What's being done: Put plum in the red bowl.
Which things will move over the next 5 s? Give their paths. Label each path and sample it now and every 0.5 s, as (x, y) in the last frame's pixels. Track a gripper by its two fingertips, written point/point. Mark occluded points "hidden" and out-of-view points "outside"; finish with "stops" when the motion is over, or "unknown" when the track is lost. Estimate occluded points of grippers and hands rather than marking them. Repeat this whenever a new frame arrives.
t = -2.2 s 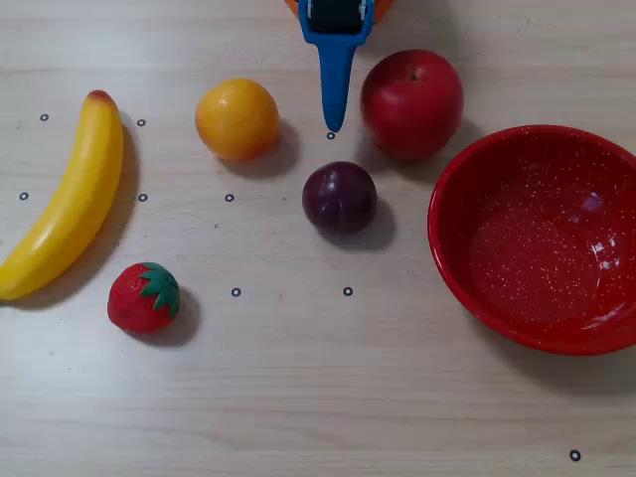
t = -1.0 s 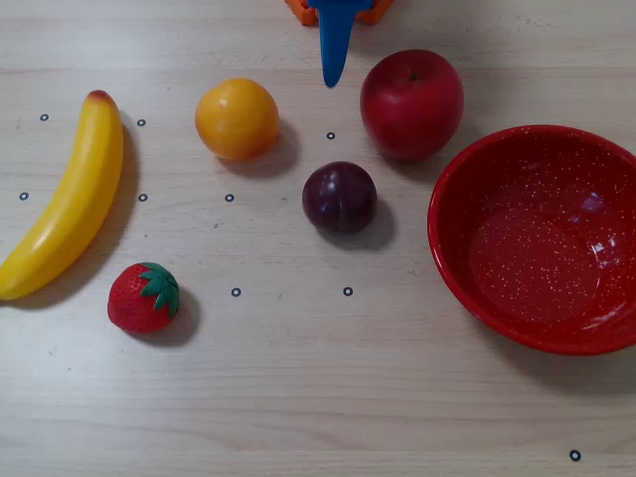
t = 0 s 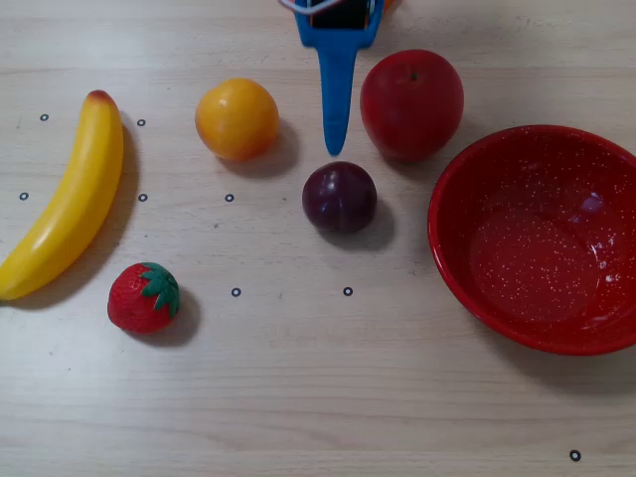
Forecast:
blue robot gripper: (334, 154)/(335, 97) (334, 215)/(336, 131) (334, 262)/(336, 156) (334, 280)/(337, 165) (334, 285)/(337, 169) (333, 285)/(337, 172) (333, 281)/(337, 173) (335, 279)/(337, 173) (338, 277)/(338, 173) (336, 265)/(338, 173) (334, 248)/(338, 165)

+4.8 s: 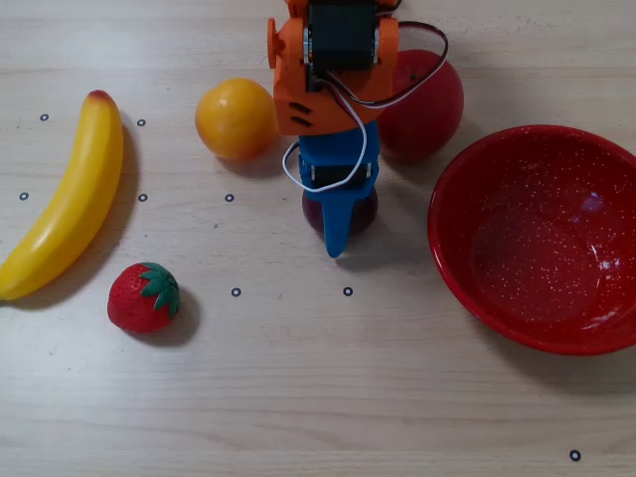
dark purple plum: (340, 201) (341, 178) (465, 144) (588, 110) (581, 195) (574, 280) (530, 237) (521, 229) (519, 229) (518, 229) (514, 224)
blue robot gripper: (334, 256)/(338, 173) (335, 236)/(339, 152) (484, 203)/(444, 141) (633, 170)/(549, 129) (614, 205)/(521, 162) (594, 241)/(493, 195) (492, 127)/(469, 118) (431, 113)/(425, 110) (379, 123)/(377, 119) (327, 133)/(328, 128) (329, 134)/(329, 128)

